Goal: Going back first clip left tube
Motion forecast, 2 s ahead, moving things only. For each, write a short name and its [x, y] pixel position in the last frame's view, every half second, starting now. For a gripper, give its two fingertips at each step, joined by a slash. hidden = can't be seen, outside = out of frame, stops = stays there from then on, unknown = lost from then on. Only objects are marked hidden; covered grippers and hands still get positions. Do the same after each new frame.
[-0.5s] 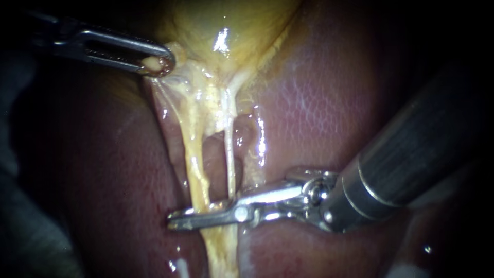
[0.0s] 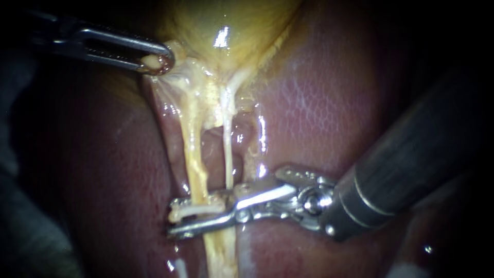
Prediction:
white surgical clip: [197, 209] [198, 205] [198, 205] [205, 209] [209, 211]
yellow gallbladder: [220, 39] [220, 39] [220, 39] [226, 43] [229, 46]
left gripper: [172, 64]/[174, 56] [171, 64]/[173, 56] [171, 64]/[172, 56] [179, 74]/[180, 67] [184, 80]/[185, 73]
right gripper: [173, 204]/[168, 233] [187, 184]/[183, 223] [235, 153]/[233, 202] [273, 143]/[271, 193] [296, 137]/[294, 188]

